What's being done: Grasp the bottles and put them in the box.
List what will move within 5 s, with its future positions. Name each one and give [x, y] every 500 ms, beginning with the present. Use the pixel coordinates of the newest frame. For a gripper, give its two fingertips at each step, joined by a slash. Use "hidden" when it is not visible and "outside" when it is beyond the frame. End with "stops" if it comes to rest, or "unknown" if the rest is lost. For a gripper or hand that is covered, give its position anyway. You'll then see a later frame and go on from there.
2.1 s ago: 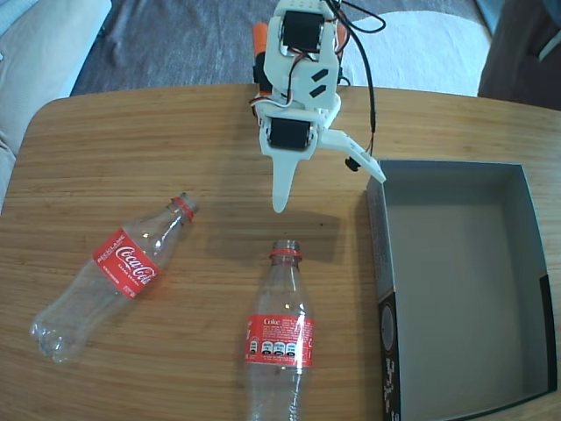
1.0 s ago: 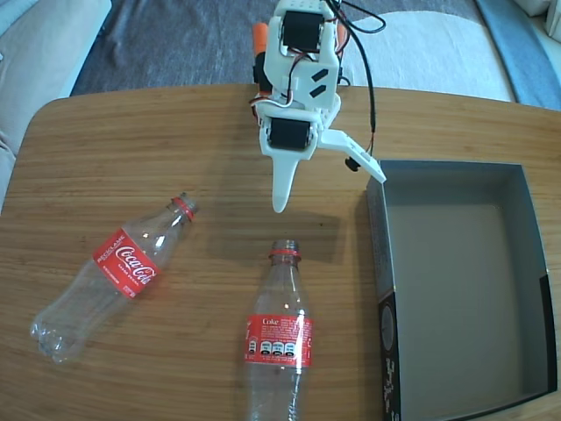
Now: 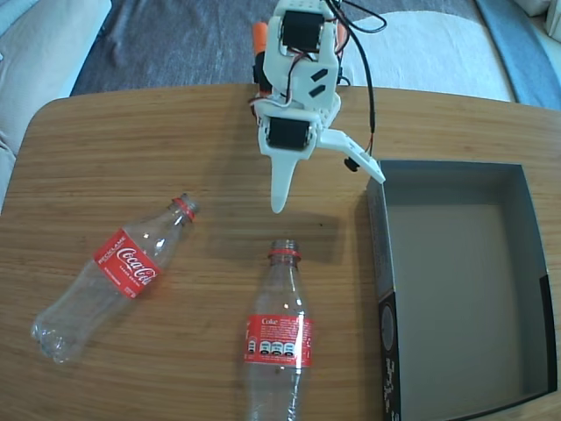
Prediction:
gripper: [280, 201]/[279, 208] [277, 201]/[276, 209] [266, 228]/[273, 237] [263, 243]/[281, 250] [281, 258]/[302, 259] [282, 252]/[299, 252] [271, 248]/[314, 250] [267, 245]/[336, 249] [273, 267]/[340, 273] [283, 269]/[348, 276] [279, 262]/[343, 270]

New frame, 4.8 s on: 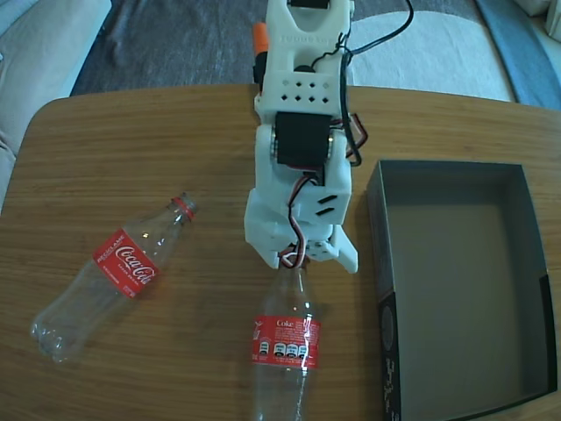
clear Coke bottle with red nutrition label: [286, 355] [282, 355] [280, 355] [278, 355] [269, 355] [251, 358] [245, 359] [239, 359] [239, 358] [294, 334] [350, 310]
gripper: [281, 267]/[346, 275] [276, 271]/[339, 280] [270, 276]/[331, 286] [268, 279]/[324, 289] [266, 279]/[295, 285] [261, 279]/[284, 283] [256, 276]/[276, 281] [255, 275]/[274, 280] [254, 270]/[273, 275] [272, 232]/[293, 237] [327, 203]/[349, 208]

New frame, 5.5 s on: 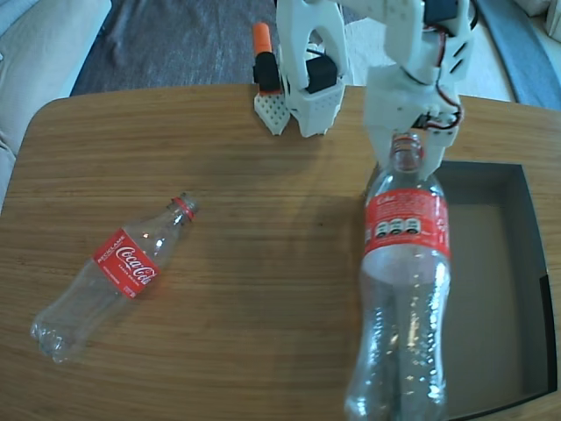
clear Coke bottle with red nutrition label: [404, 288] [438, 273] [459, 270] [455, 284] [446, 297] [443, 304] [440, 304] [444, 302] stops
gripper: [393, 175]/[415, 177] [418, 162]/[438, 165] [428, 165]/[446, 166] [426, 181]/[444, 182] [423, 193]/[440, 195] [422, 200]/[439, 202] [422, 201]/[439, 203] [418, 205]/[454, 211] [416, 218]/[456, 227] [376, 222]/[420, 240] [285, 205]/[323, 231]

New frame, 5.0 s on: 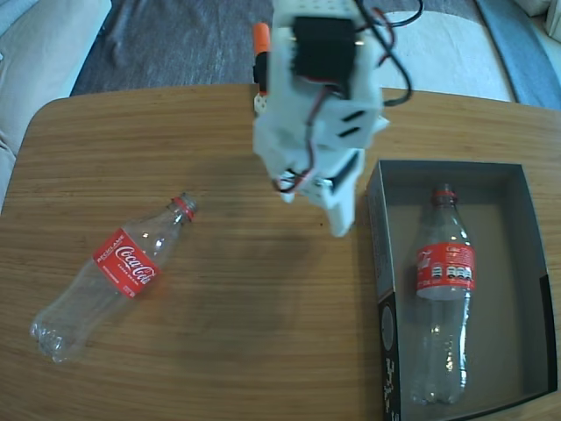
clear bottle with red Coca-Cola logo label: [108, 281] [108, 281] [108, 281] [108, 281] [108, 281] [108, 281] [108, 281] [108, 281] [104, 283] [99, 285] [95, 287]
gripper: [291, 206]/[330, 233] [218, 181]/[247, 211] [186, 178]/[206, 209] [167, 197]/[196, 221] [164, 197]/[194, 220] [160, 207]/[190, 231] [162, 210]/[190, 233] [161, 217]/[188, 240] [154, 218]/[181, 241] [155, 218]/[169, 230] [159, 223]/[172, 233]

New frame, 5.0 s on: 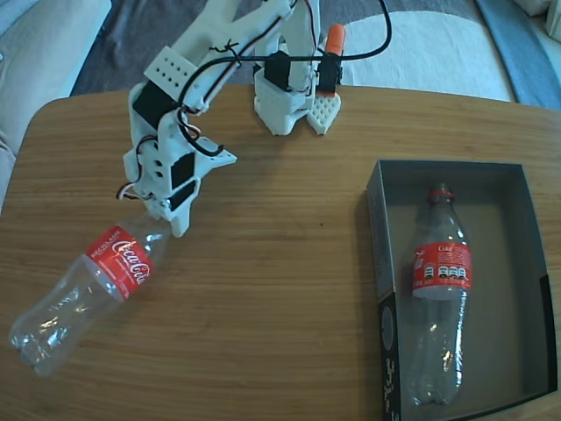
clear bottle with red Coca-Cola logo label: [95, 288] [105, 305] [209, 352] [413, 331] [505, 275] [518, 266] [519, 279] [511, 290] [504, 291] [497, 292] [491, 293]
gripper: [159, 223]/[172, 233] [189, 241]/[202, 254] [280, 250]/[300, 262] [420, 214]/[442, 219] [475, 160]/[494, 160] [479, 170]/[495, 171] [483, 183]/[498, 183] [477, 199]/[491, 199] [476, 199]/[497, 200] [479, 210]/[515, 213] [460, 248]/[483, 255]

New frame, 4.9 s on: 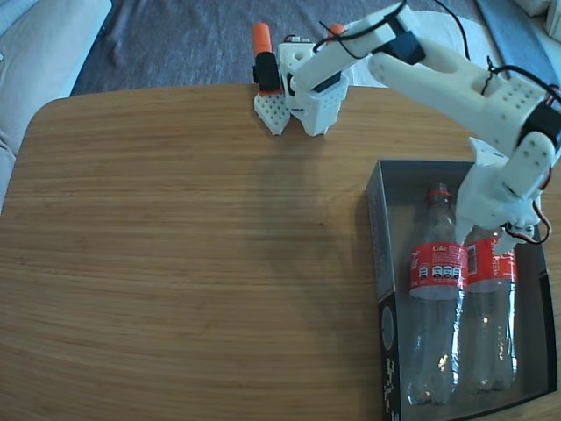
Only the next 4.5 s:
gripper: [463, 243]/[493, 251] [425, 275]/[430, 280] [352, 272]/[352, 272] [310, 242]/[310, 242] [304, 215]/[304, 215] [299, 198]/[299, 199] [297, 195]/[297, 195] stops

